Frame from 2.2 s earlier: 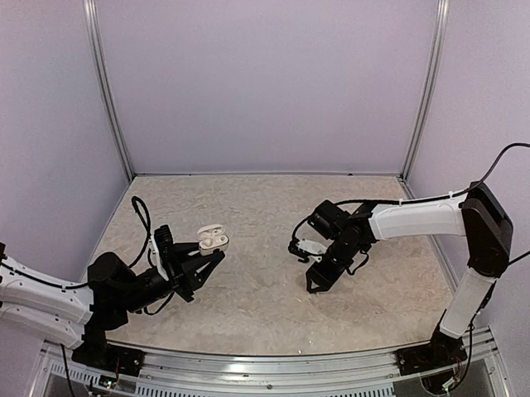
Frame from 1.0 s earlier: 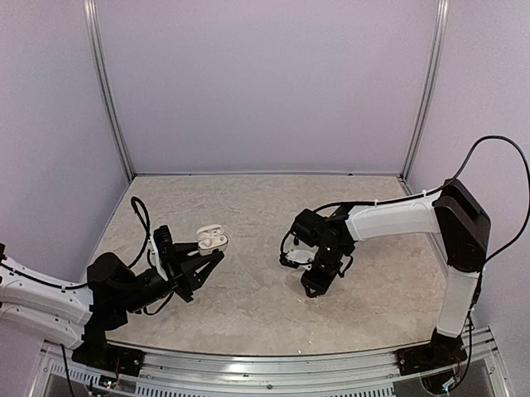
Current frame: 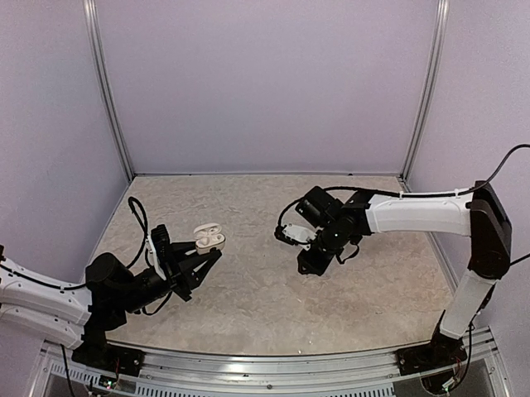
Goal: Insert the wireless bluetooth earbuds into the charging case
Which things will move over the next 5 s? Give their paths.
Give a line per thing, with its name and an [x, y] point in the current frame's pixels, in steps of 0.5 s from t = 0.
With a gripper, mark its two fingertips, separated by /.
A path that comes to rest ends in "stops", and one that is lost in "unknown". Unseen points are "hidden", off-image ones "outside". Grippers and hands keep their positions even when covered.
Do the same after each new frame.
white charging case: [210, 237] [212, 240] [215, 243] stops
white earbud: hidden hidden [243, 238] [237, 237] [233, 236] [228, 234] [225, 238] [223, 239] [223, 240] stops
robot's left gripper: [214, 242]/[218, 250] [215, 245]/[219, 253] [220, 248]/[223, 257] [222, 250]/[225, 259] stops
robot's right gripper: [301, 272]/[304, 268] [276, 225]/[278, 218] [249, 242]/[251, 232] [232, 238]/[234, 228] [223, 244]/[226, 235] [226, 240]/[229, 231] [224, 241]/[227, 232] [223, 243]/[225, 235] [223, 243]/[226, 234] [223, 251]/[227, 237] [222, 254]/[228, 233]

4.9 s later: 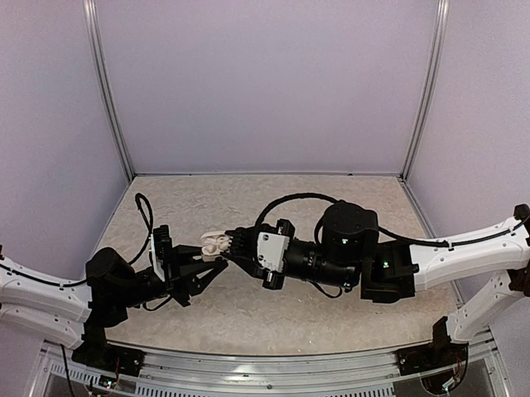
white charging case: [216, 246] [215, 245] [217, 246] [220, 247] [221, 248] [221, 248] [222, 248] stops
white earbud: [224, 243] [224, 245] [225, 246] [227, 247] [228, 248] [229, 248] [229, 248] [229, 249] [230, 250] stops
robot's right gripper: [223, 253]/[228, 234] [225, 271]/[231, 239] [236, 267]/[244, 233] [233, 259]/[242, 226] [228, 251]/[239, 220] [226, 253]/[238, 221] [231, 255]/[241, 221] [230, 253]/[241, 221] [228, 254]/[238, 223] [236, 246]/[246, 213] [231, 254]/[240, 223]

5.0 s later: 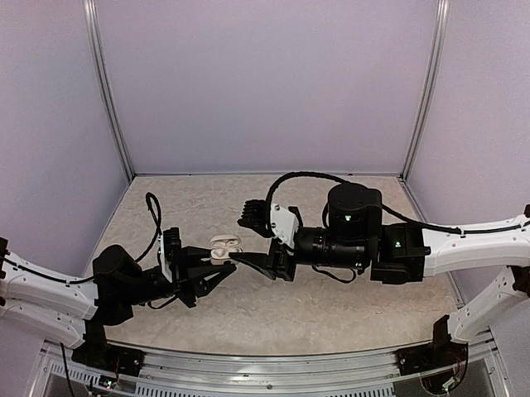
white charging case: [226, 250] [226, 251] [226, 254] [228, 219] [235, 194] [254, 228] stops
robot's left gripper: [231, 255]/[233, 264] [231, 255]/[233, 264] [231, 255]/[233, 264] [232, 223]/[235, 228] [231, 200]/[237, 200] [255, 236]/[260, 234] [252, 234]/[260, 231] [222, 233]/[246, 225] [147, 223]/[174, 207] [93, 268]/[112, 244] [94, 280]/[108, 259]
robot's right gripper: [231, 254]/[240, 223] [232, 266]/[237, 236] [233, 271]/[235, 245] [252, 252]/[256, 225] [276, 238]/[284, 215] [286, 246]/[296, 222] stops

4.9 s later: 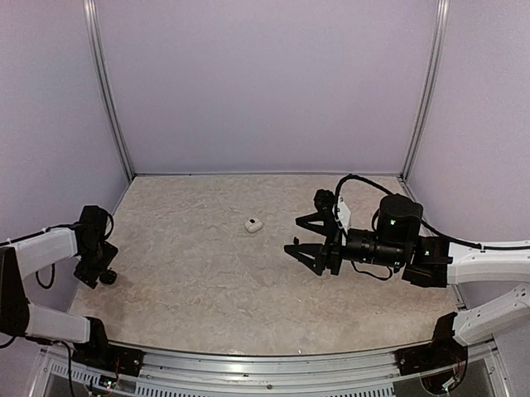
black charging case: [108, 276] [108, 276] [138, 263] [212, 243] [252, 262] [266, 296] [264, 308] [265, 306] [278, 276] [294, 234] [280, 247]
robot's left gripper: [92, 280]/[106, 258] [102, 283]/[113, 268] [119, 274]/[129, 264] [219, 239]/[232, 238] [259, 261]/[262, 267] [275, 293]/[271, 301] [275, 304]/[269, 312] [275, 304]/[269, 311] [244, 211]/[246, 230] [212, 199]/[222, 229] [258, 231]/[264, 257]
robot's right gripper: [286, 248]/[297, 222] [286, 247]/[298, 221] [287, 246]/[298, 221] [305, 239]/[317, 212] [302, 279]/[303, 248] [276, 318]/[271, 287] [271, 321]/[266, 299] [270, 315]/[267, 301] [287, 294]/[286, 280] [303, 241]/[304, 229] [288, 254]/[287, 243]

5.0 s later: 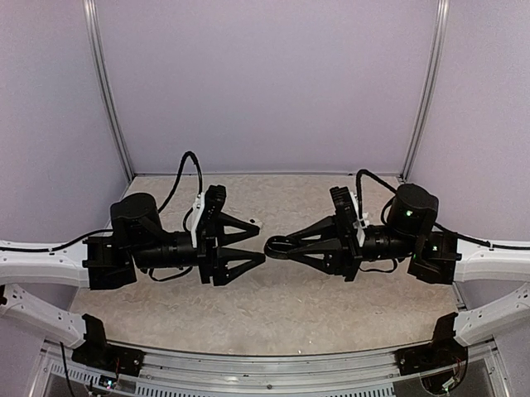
black charging case: [280, 247] [275, 244] [277, 243] [279, 244] [281, 243] [284, 246] [281, 246] [271, 242] [256, 242] [241, 241] [236, 243]
robot's left gripper: [258, 231]/[264, 257] [274, 242]/[277, 258] [278, 245]/[279, 256] [279, 248]/[280, 259] [280, 247]/[281, 257] [283, 252]/[284, 263] [284, 257]/[285, 268] [270, 250]/[272, 258] [249, 250]/[251, 257] [241, 247]/[244, 254] [237, 248]/[239, 255]
robot's right gripper: [288, 254]/[287, 243] [283, 249]/[282, 239] [283, 248]/[282, 238] [283, 252]/[282, 230] [285, 249]/[284, 229] [291, 238]/[291, 219] [292, 233]/[293, 215] [295, 234]/[295, 205] [307, 208]/[316, 198] [309, 247]/[318, 243] [308, 263]/[315, 260]

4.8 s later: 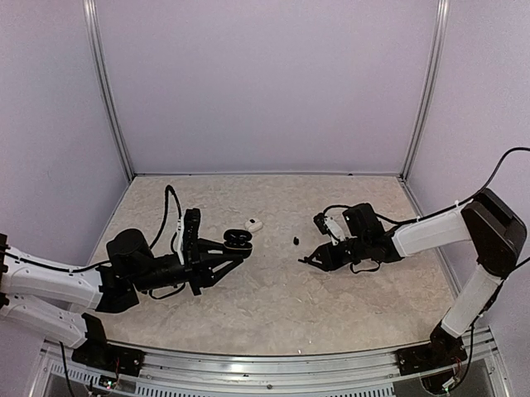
robot's left gripper: [238, 250]/[241, 257] [234, 248]/[236, 254] [229, 248]/[231, 255] stops
robot's right gripper: [309, 261]/[317, 257] [301, 261]/[306, 259] [295, 256]/[300, 254] [294, 259]/[299, 256] [290, 277]/[293, 274] [290, 316]/[292, 309] [301, 319]/[305, 305] [310, 319]/[315, 304] [303, 318]/[307, 306] stops

